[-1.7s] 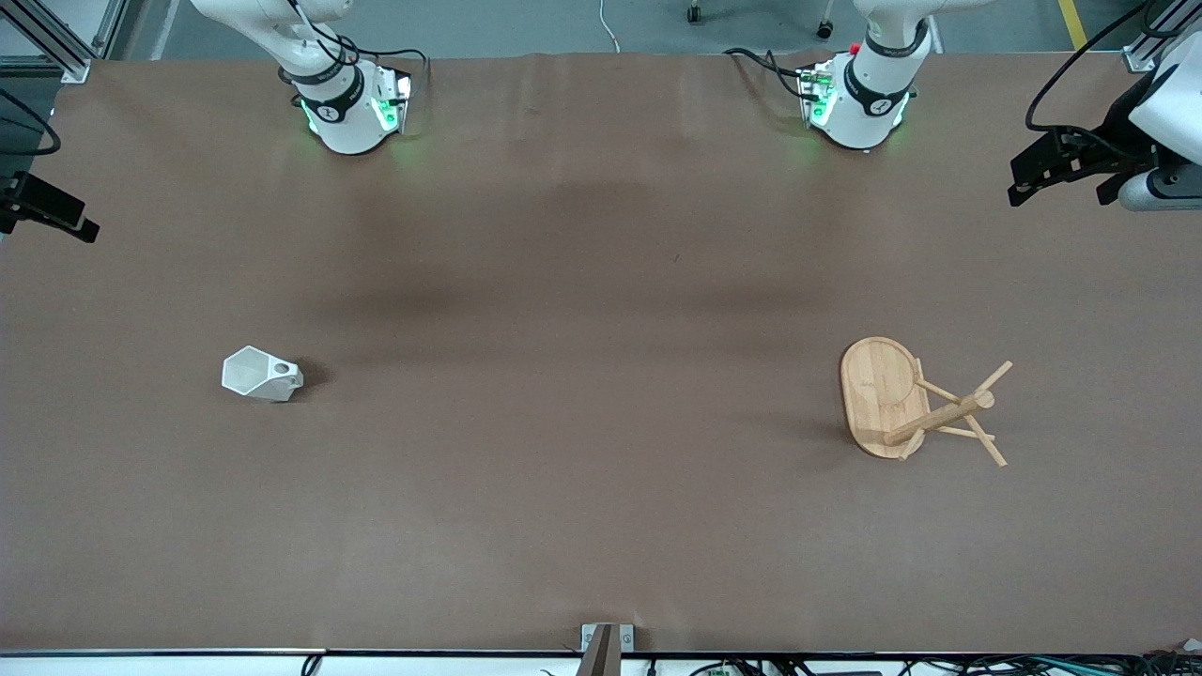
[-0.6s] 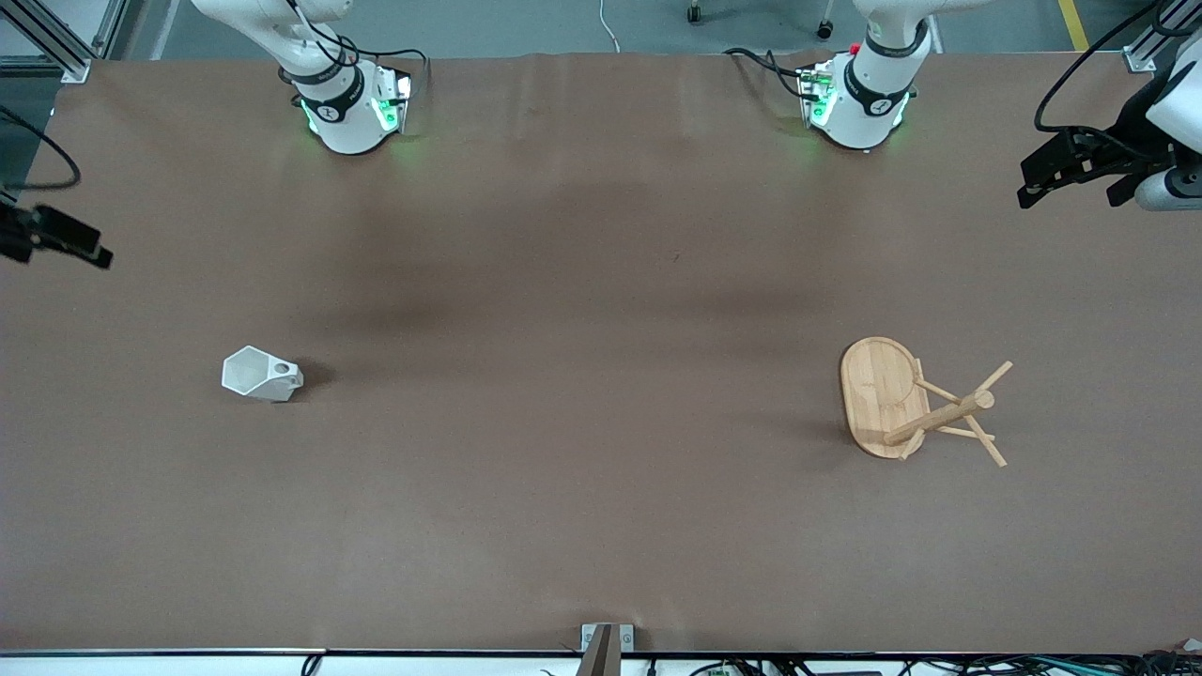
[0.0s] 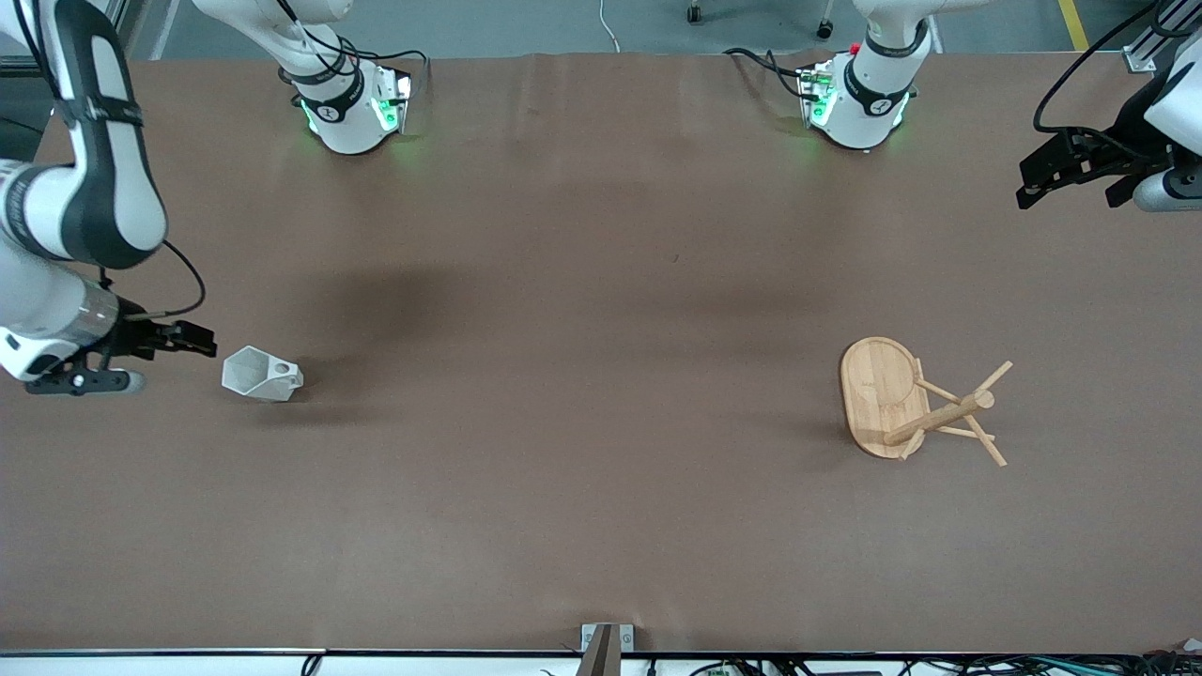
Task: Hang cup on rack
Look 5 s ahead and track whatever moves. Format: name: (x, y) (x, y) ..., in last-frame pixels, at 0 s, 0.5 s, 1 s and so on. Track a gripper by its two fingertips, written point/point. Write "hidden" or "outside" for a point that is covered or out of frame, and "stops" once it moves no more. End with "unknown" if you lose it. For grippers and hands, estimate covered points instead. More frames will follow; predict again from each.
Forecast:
white faceted cup: (261, 374) (261, 374) (261, 374) (261, 374) (257, 372) (366, 346) (474, 307) (563, 254) (586, 236) (609, 217) (618, 207)
robot's left gripper: (1023, 202)/(1105, 201) (1022, 201)/(1104, 200) (1010, 190)/(1091, 190) (1006, 189)/(1087, 189) (989, 189)/(1069, 191) (914, 190)/(989, 204) (819, 154)/(878, 201) (708, 155)/(749, 220) (640, 141)/(675, 207) (637, 156)/(667, 220) (620, 171)/(648, 235)
robot's right gripper: (152, 354)/(209, 351) (188, 374)/(240, 369) (214, 381)/(241, 378) (233, 380)/(236, 380) (230, 375)/(233, 375) (307, 363)/(309, 363) (477, 309)/(478, 308) (557, 260)/(558, 259) (610, 229)/(612, 228) (608, 229)/(609, 228) (607, 214)/(608, 212)

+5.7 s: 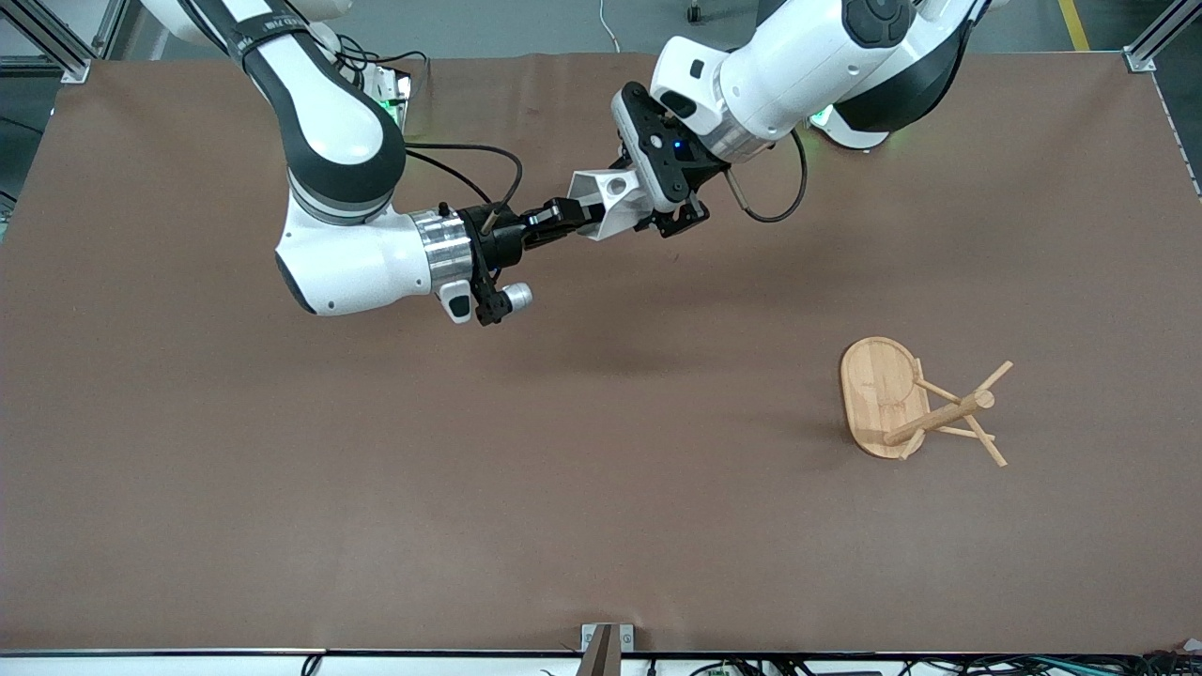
white faceted cup: (614, 203) (610, 203) (612, 208) (677, 247) (743, 287) (807, 321) (856, 335) (861, 351) (847, 364) (860, 375) (875, 383)
robot's left gripper: (617, 172)/(639, 223) (615, 172)/(637, 223) (618, 178)/(642, 227) (645, 212)/(683, 251) (694, 247)/(741, 271) (798, 291)/(851, 306) (841, 306)/(896, 317) (854, 324)/(905, 337) (828, 334)/(874, 350) (842, 349)/(885, 368) (863, 357)/(906, 376)
robot's right gripper: (605, 210)/(607, 209) (577, 225)/(596, 217) (411, 294)/(451, 294) (177, 315)/(242, 322) (27, 217)/(105, 227) (18, 220)/(95, 228) stops

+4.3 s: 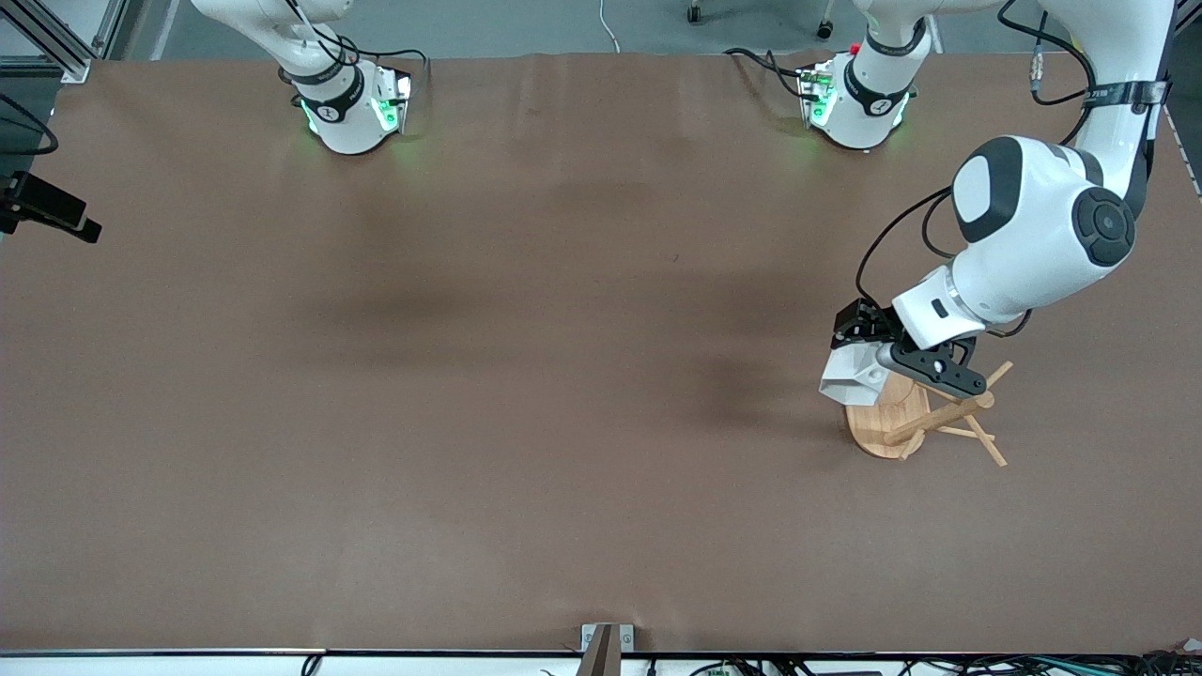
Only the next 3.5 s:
white faceted cup: (855, 372) (870, 380) (883, 387) (890, 391) (898, 398) (903, 404) (915, 408) (920, 411)
robot's left gripper: (837, 343)/(880, 361) (862, 356)/(904, 375) (864, 359)/(906, 378) (873, 365)/(915, 382) (876, 369)/(918, 385) (879, 376)/(922, 391) (889, 370)/(943, 384) (943, 301)/(1011, 308)

